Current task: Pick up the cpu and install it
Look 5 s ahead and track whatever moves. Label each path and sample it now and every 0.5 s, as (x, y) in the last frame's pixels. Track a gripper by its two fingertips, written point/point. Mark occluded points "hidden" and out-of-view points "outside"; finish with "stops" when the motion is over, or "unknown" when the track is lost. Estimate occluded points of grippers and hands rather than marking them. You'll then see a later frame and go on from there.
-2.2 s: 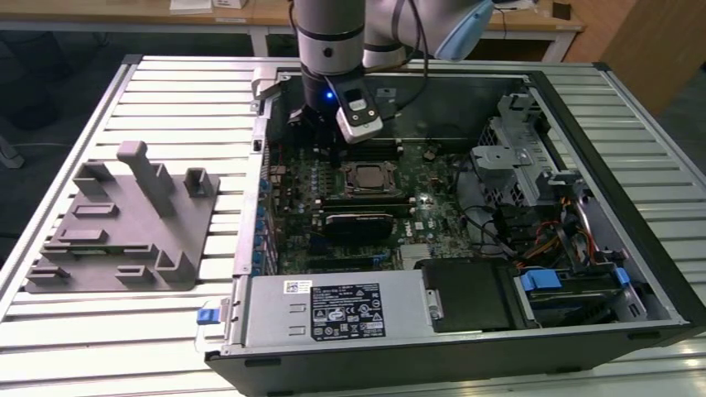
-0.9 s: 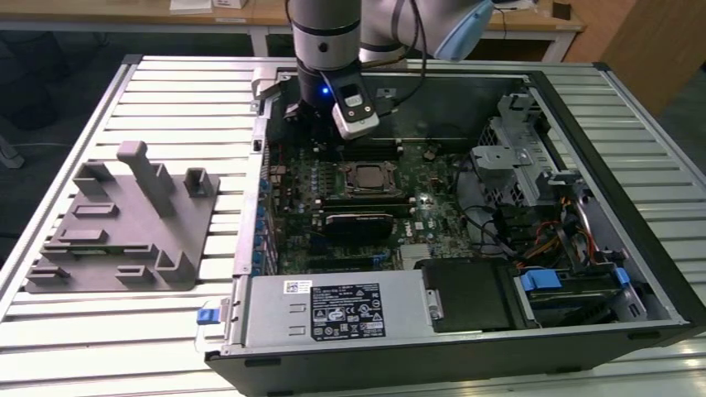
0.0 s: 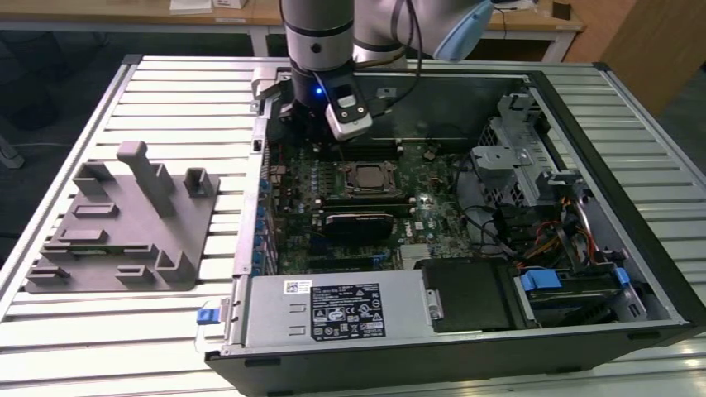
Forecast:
metal CPU socket lever: (334, 152) (334, 152) (334, 152) (334, 152) (334, 152) (334, 152) (336, 151) (338, 151) (341, 150) (343, 149) (349, 150)
gripper: (327, 158)/(327, 158) (325, 157)/(325, 157) (324, 154)/(324, 154) (324, 150)/(324, 149) (324, 146)/(324, 146) (324, 142)/(323, 142) (324, 139)/(324, 139) (326, 139)/(325, 138) (329, 138)/(329, 138) (335, 138)/(334, 138) (341, 138)/(341, 138)

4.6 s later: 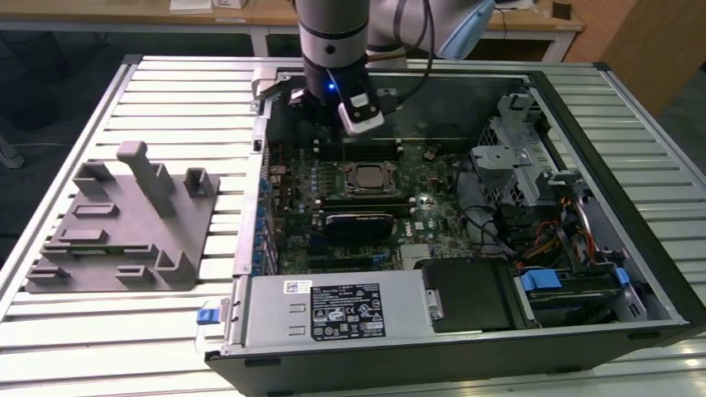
metal CPU socket lever: (343, 149) (350, 150) (357, 151) (361, 153) stops
gripper: (336, 138)/(336, 138) (342, 138)/(342, 138) (348, 138)/(348, 138) (350, 138)/(349, 138) (350, 138)/(350, 138) (351, 139)/(351, 139) (352, 140)/(352, 140) (353, 141)/(353, 141) stops

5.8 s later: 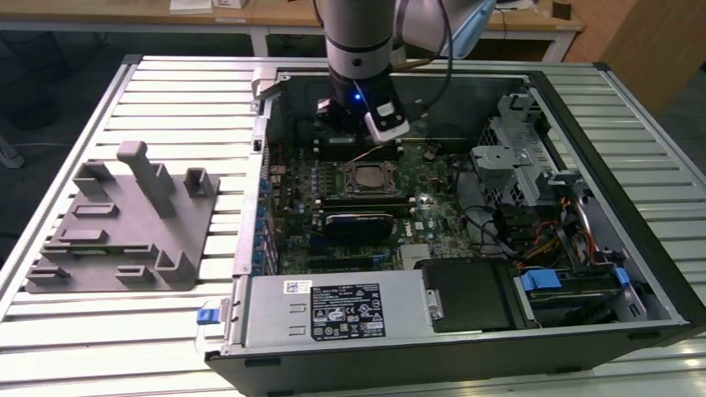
gripper: (360, 145)/(360, 145) (363, 145)/(362, 145) (365, 146)/(365, 146) (368, 147)/(367, 147) (370, 148)/(370, 148) stops

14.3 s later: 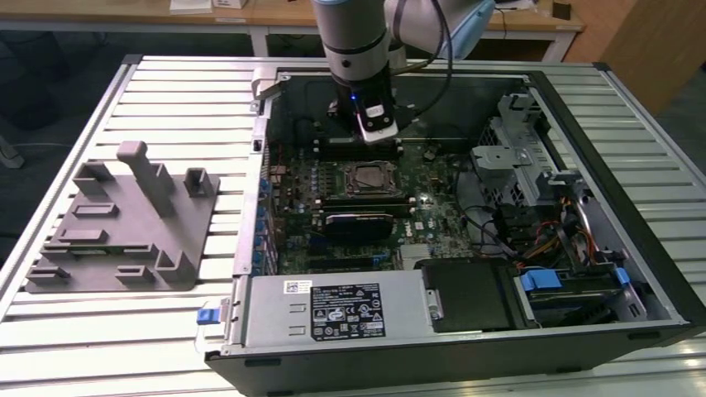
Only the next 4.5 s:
gripper: (374, 147)/(374, 147) (375, 152)/(374, 152) (375, 157)/(375, 157) (372, 161)/(372, 161) (369, 164)/(368, 164) (369, 166)/(368, 165) (369, 166)/(369, 165) (374, 166)/(373, 166) stops

